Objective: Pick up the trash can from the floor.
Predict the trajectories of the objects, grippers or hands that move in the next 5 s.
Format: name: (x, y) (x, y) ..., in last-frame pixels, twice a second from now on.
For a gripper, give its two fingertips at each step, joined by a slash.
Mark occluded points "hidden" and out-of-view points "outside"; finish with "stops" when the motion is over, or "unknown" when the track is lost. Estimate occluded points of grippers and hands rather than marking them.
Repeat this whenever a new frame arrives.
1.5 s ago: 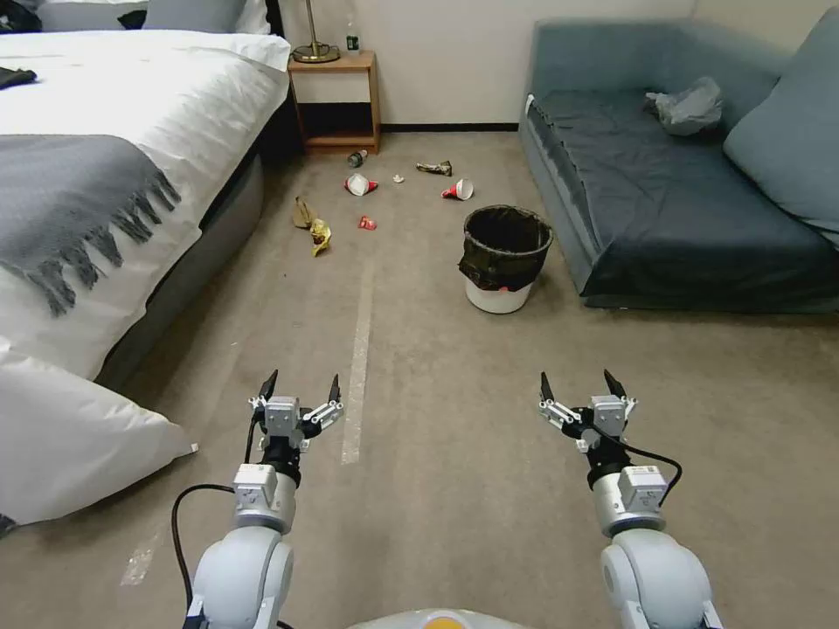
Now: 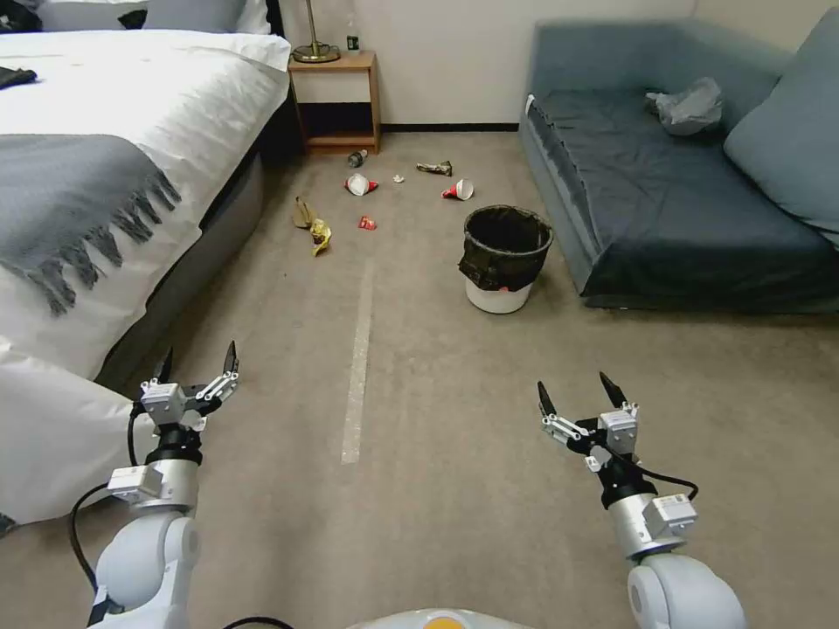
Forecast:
trash can with black liner: (505, 258) (503, 258) (471, 256) (450, 255) (433, 254) (430, 260) (430, 272) (430, 290) (431, 314) (431, 338) (431, 363)

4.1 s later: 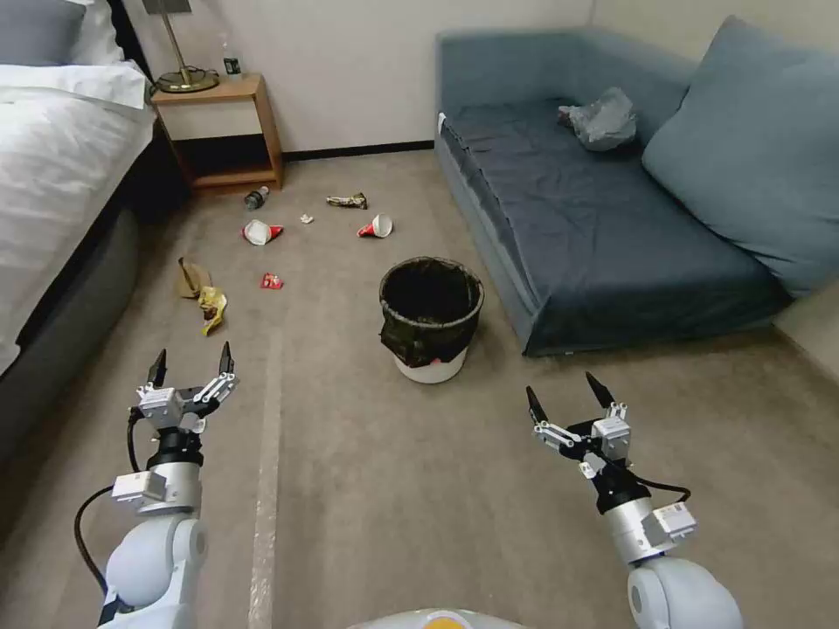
trash can with black liner: (431, 318) (431, 343) (431, 367) (431, 383) (431, 383) (431, 383) (431, 383) (430, 382) (424, 382) (415, 374) (405, 368)
robot's left gripper: (161, 348)/(225, 339) (173, 346)/(235, 339) (182, 344)/(242, 337) (215, 312)/(271, 306) (301, 307)/(345, 292) (337, 342)/(375, 325) (356, 360)/(392, 343) (371, 369)/(395, 358) (374, 369)/(378, 368) (370, 362)/(371, 362) (348, 343)/(349, 343)

